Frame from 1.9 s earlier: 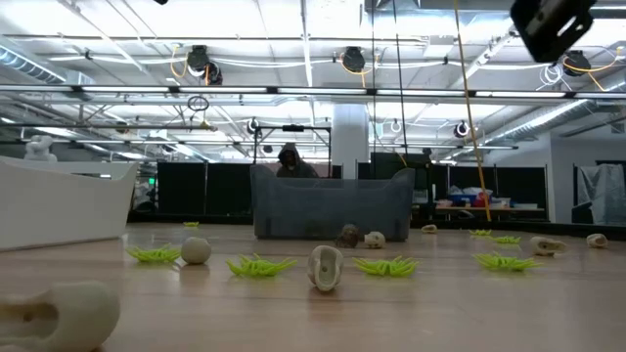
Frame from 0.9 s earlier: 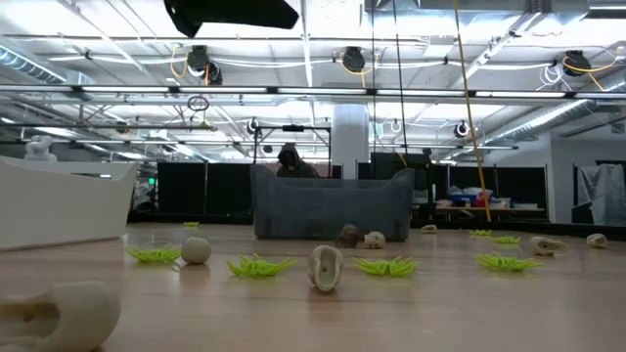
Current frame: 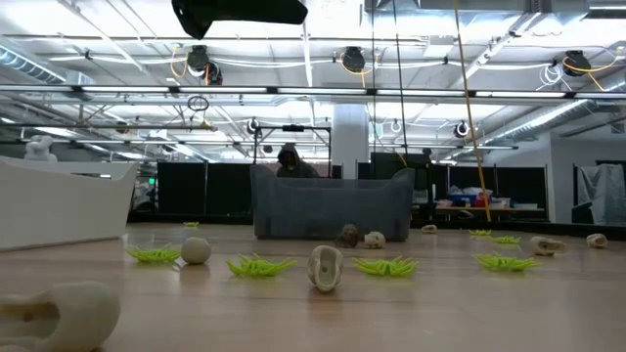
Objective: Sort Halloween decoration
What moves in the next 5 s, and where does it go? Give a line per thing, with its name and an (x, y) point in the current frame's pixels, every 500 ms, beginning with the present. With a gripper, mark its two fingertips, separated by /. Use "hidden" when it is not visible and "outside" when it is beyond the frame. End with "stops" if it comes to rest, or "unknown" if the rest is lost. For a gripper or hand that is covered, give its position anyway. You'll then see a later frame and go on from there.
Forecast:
small beige toy skull: (196, 250) (196, 250) (196, 250) (196, 250) hidden hidden (215, 249) (221, 232) (231, 202) (238, 175) (244, 154)
robot's left gripper: (304, 13)/outside (262, 75)/(261, 47) (225, 158)/(211, 153) (202, 219)/(190, 224) (202, 249)/(190, 266) (212, 253)/(208, 265) (210, 259)/(207, 264) (210, 259)/(208, 263) (219, 232)/(215, 237) (241, 172)/(231, 180) (249, 156)/(238, 166)

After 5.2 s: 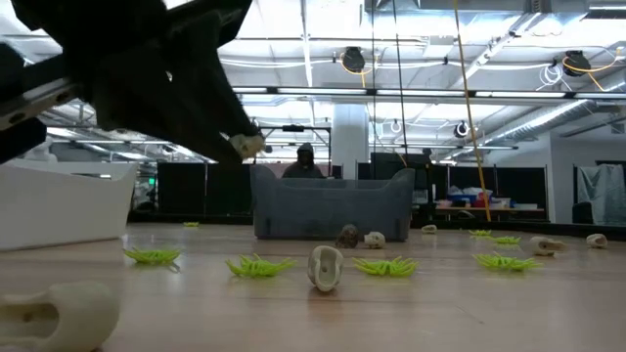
small beige toy skull: (246, 146) (242, 85) (193, 56) (112, 85) (81, 128) hidden hidden hidden hidden hidden hidden
robot's left gripper: (253, 147)/(242, 157) (263, 129)/(257, 132) (201, 16)/(192, 9) (93, 97)/(86, 97) (70, 142)/(63, 144) (65, 155)/(58, 157) (66, 154)/(52, 159) (106, 134)/(94, 132) (215, 10)/outside (222, 35)/(212, 20) (223, 32)/(212, 17)
robot's right gripper: outside outside outside outside outside outside outside outside (559, 119)/(543, 121) (569, 219)/(541, 210) (530, 259)/(502, 245)

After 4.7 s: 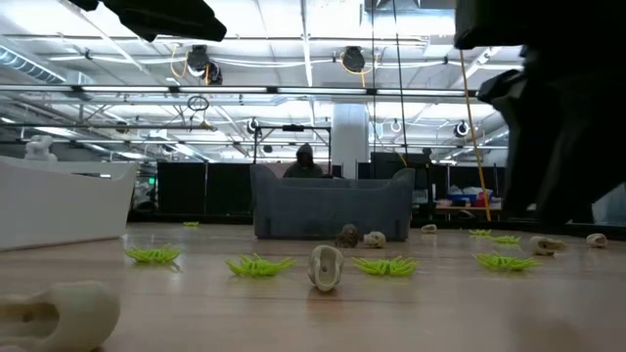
green plastic spider: (506, 262) (495, 257) (483, 252) (473, 247) (459, 196) (481, 97) (484, 46) (457, 31) (430, 17) hidden hidden
robot's left gripper: (223, 32)/(213, 17) (223, 33)/(212, 18) (223, 71)/(218, 54) (245, 83)/(249, 70) (263, 81)/(271, 68) (264, 78)/(273, 64) (266, 81)/(275, 69) (267, 83)/(274, 70) (265, 81)/(268, 66) (251, 66)/(250, 49) (241, 61)/(236, 45)
robot's right gripper: (544, 224)/(516, 212) (533, 277)/(507, 263) (498, 269)/(496, 269) (477, 268)/(477, 268) (469, 219)/(469, 219) (499, 111)/(499, 112) (467, 75)/(467, 75) (439, 58)/(439, 58) (427, 43)/(427, 43) (446, 34)/(446, 34) outside

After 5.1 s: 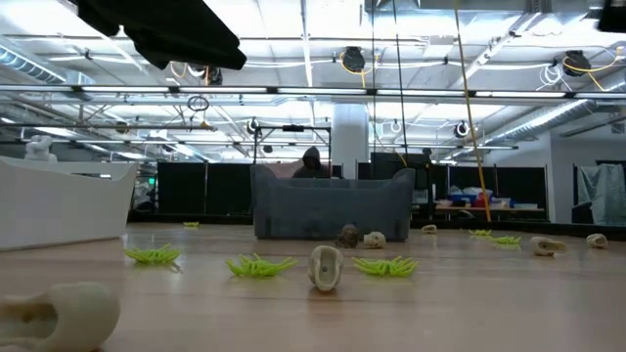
robot's left gripper: (244, 62)/(239, 47) (259, 74)/(259, 63) (253, 105)/(254, 104) (217, 45)/(219, 41) (196, 84)/(201, 87) (197, 85)/(201, 89) stops
robot's right gripper: outside outside outside outside (560, 87)/(561, 87) (425, 136)/(426, 133) (420, 177)/(421, 175) (430, 210)/(427, 205) (427, 220)/(426, 214) (431, 229)/(430, 225) (433, 228)/(433, 228)

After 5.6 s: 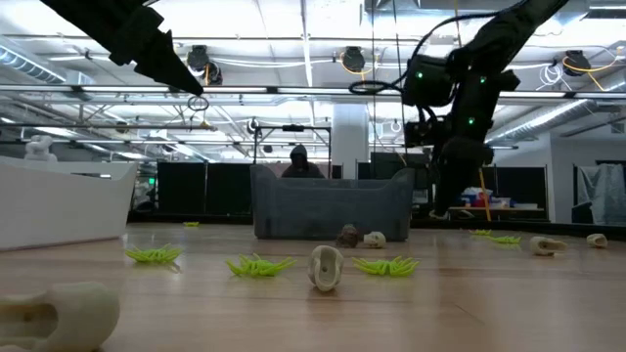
small beige toy skull: (439, 214) (471, 228) (498, 240) (504, 242) (510, 245) (512, 246) (451, 192) (359, 89) (334, 53) (314, 55) (303, 57)
robot's left gripper: (199, 88)/(203, 90) (199, 88)/(203, 90) (200, 92)/(204, 94) (206, 93)/(210, 95) (208, 92)/(212, 92) (208, 94)/(212, 94) (214, 90)/(215, 87) outside outside (292, 7)/(258, 55) (311, 30)/(282, 77)
robot's right gripper: (438, 209)/(437, 209) (446, 210)/(445, 210) (470, 212)/(466, 212) (521, 220)/(510, 221) (521, 254)/(515, 251) (519, 263)/(518, 263) (461, 220)/(460, 220) (354, 72)/(353, 73) (325, 54)/(323, 58) (309, 74)/(308, 79) (303, 58)/(302, 63)

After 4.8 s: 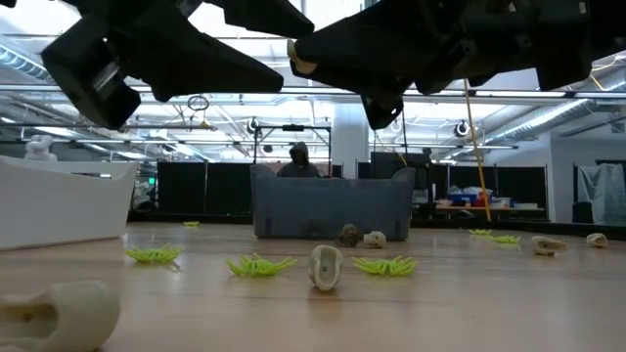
robot's left gripper: (309, 30)/(280, 79) (313, 24)/(292, 59) (318, 37)/(299, 66) (318, 44)/(307, 61) (315, 54)/(313, 57) (315, 55)/(313, 57) (310, 47)/(308, 50) outside outside outside outside
robot's right gripper: (302, 60)/(301, 65) (303, 57)/(301, 62) (300, 46)/(299, 51) (300, 43)/(299, 48) (302, 35)/(297, 59) (317, 36)/(311, 76) (367, 67)/(358, 99) (403, 97)/(393, 122) (413, 89)/(400, 116) (420, 86)/(405, 114) (420, 87)/(405, 115)

